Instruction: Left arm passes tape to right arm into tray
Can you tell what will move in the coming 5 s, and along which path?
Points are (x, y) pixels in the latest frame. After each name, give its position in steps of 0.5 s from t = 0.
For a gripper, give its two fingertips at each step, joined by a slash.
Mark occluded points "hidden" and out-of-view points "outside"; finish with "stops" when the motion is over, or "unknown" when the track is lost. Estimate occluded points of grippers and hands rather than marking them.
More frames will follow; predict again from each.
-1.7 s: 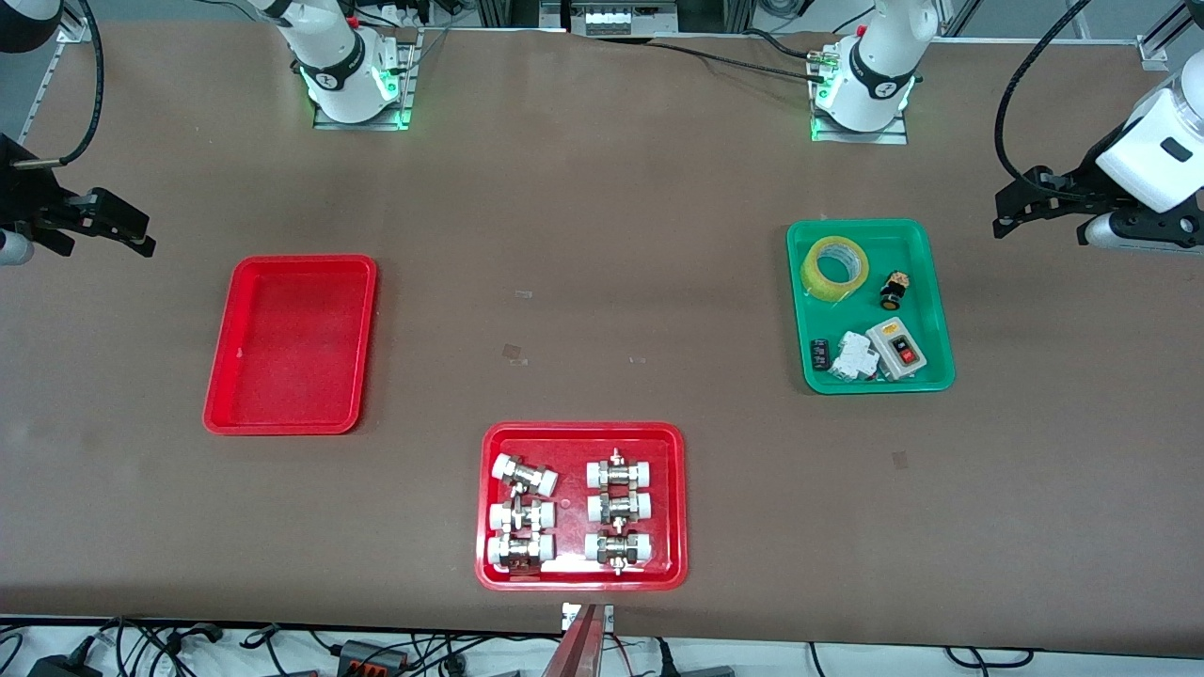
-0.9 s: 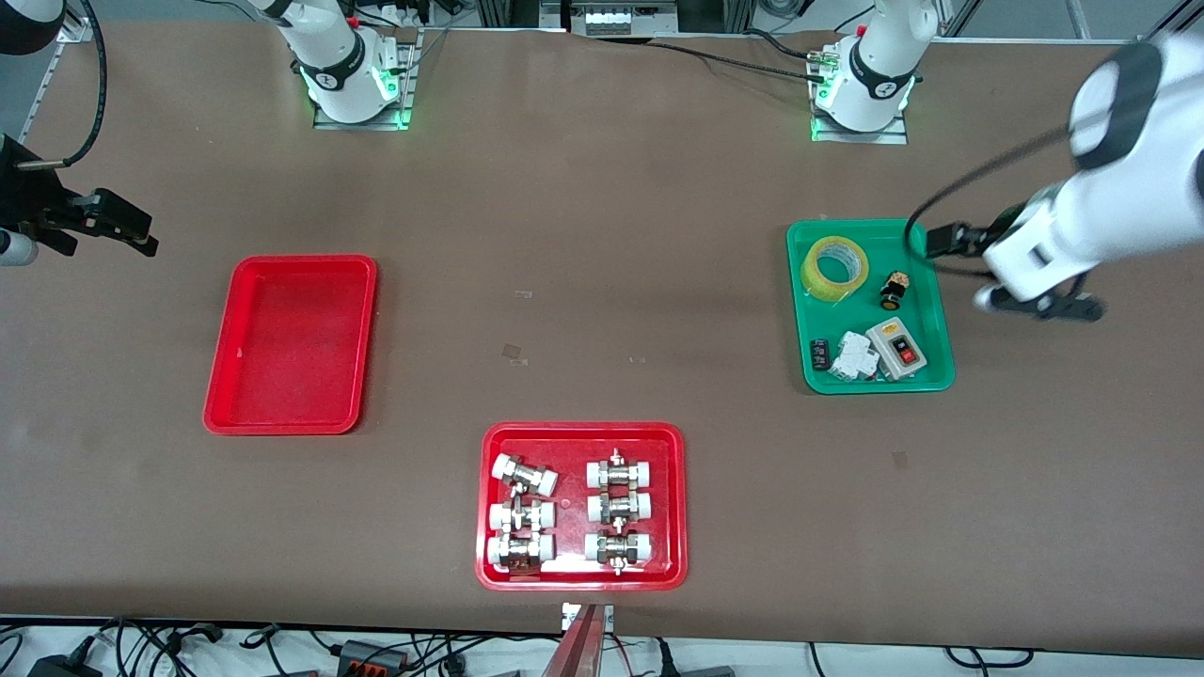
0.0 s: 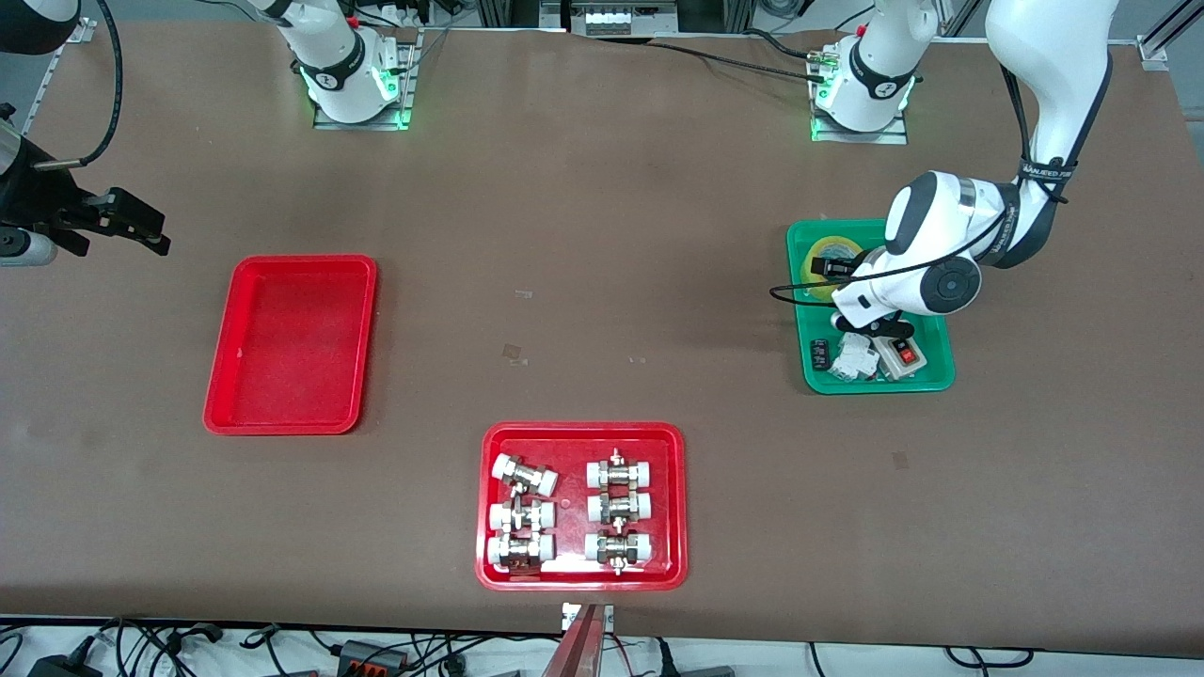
yellow tape roll: (833, 267) (833, 267) (833, 267) (832, 265) (836, 264) (835, 258) (751, 202) (681, 204) (611, 206) (571, 207) (572, 207)
robot's left gripper: (821, 266)/(869, 271) (825, 260)/(872, 266) (831, 262)/(877, 267) (841, 262)/(864, 265) (850, 263)/(861, 265) (857, 259)/(870, 261) (764, 191)/(775, 195) (656, 185)/(667, 187) (586, 199)/(597, 199) stops
robot's right gripper: (87, 249)/(162, 249) (88, 249)/(163, 249) (88, 250)/(162, 250) (88, 251)/(162, 251) (89, 248)/(163, 248) (96, 243)/(169, 243) (168, 268)/(231, 264) (275, 285)/(327, 271) (359, 290)/(404, 265) (424, 251)/(476, 222) (483, 233)/(541, 210)

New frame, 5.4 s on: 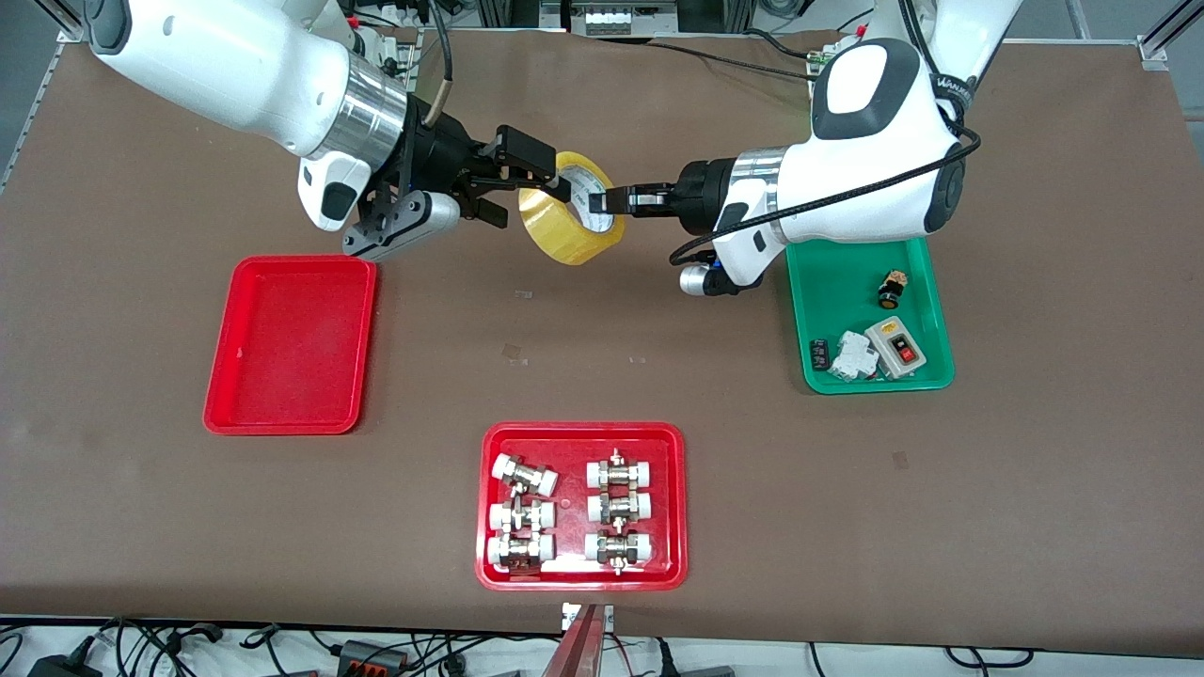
yellow tape roll: (572, 207) (573, 208) (574, 209) (574, 209) (558, 225) (535, 248) (508, 273) (396, 314) (295, 351) (296, 342) (297, 334)
robot's left gripper: (589, 204)/(601, 204) (590, 205)/(602, 205) (591, 205)/(602, 205) (591, 206)/(603, 206) (591, 206)/(604, 206) (606, 202)/(648, 202) (760, 213)/(808, 223) (876, 213)/(942, 230) (950, 226)/(1023, 246) (1032, 250)/(1111, 260) (1047, 246)/(1124, 250)
robot's right gripper: (507, 220)/(567, 195) (525, 219)/(585, 195) (526, 221)/(582, 198) (540, 220)/(575, 206) (540, 220)/(575, 206) (539, 223)/(574, 209) (475, 279)/(507, 275) (324, 345)/(345, 351) (271, 350)/(284, 353) (273, 341)/(283, 341) (276, 334)/(285, 334)

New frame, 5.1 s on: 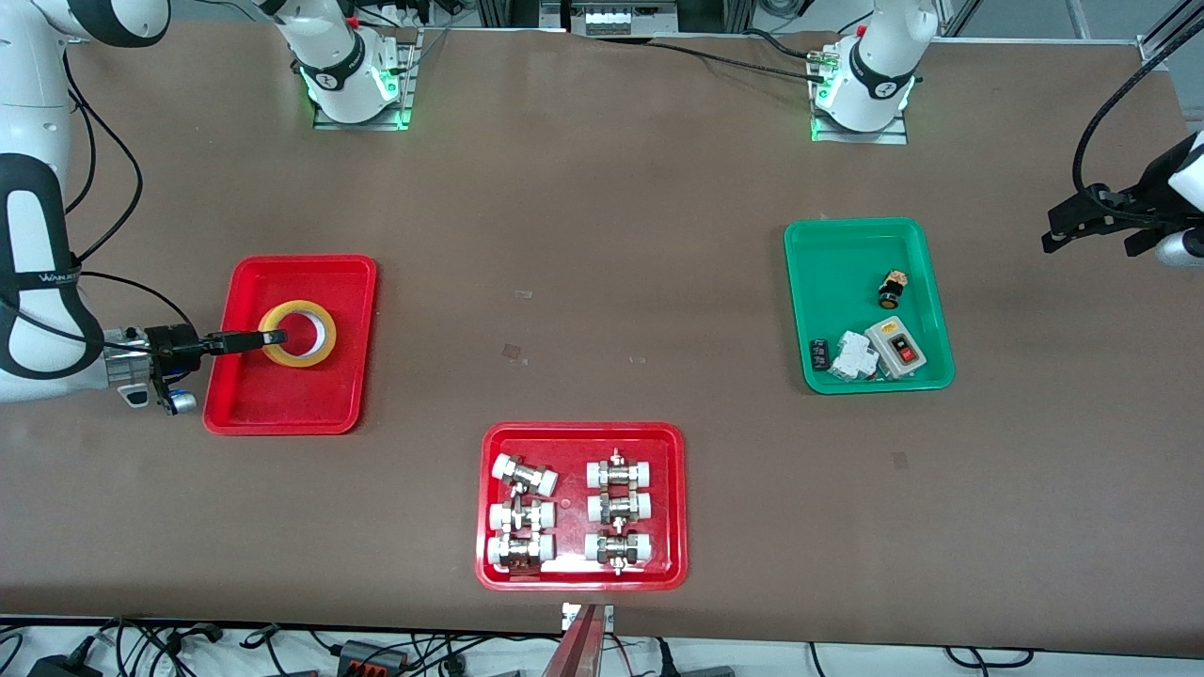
robot's right gripper: (276, 334)/(285, 334) (277, 336)/(290, 337) (266, 353)/(291, 346) (189, 361)/(236, 355) (100, 331)/(168, 330) (42, 326)/(116, 327) (20, 342)/(102, 344) (1, 332)/(83, 335) (27, 316)/(106, 318) (61, 275)/(136, 277) (60, 274)/(135, 276)

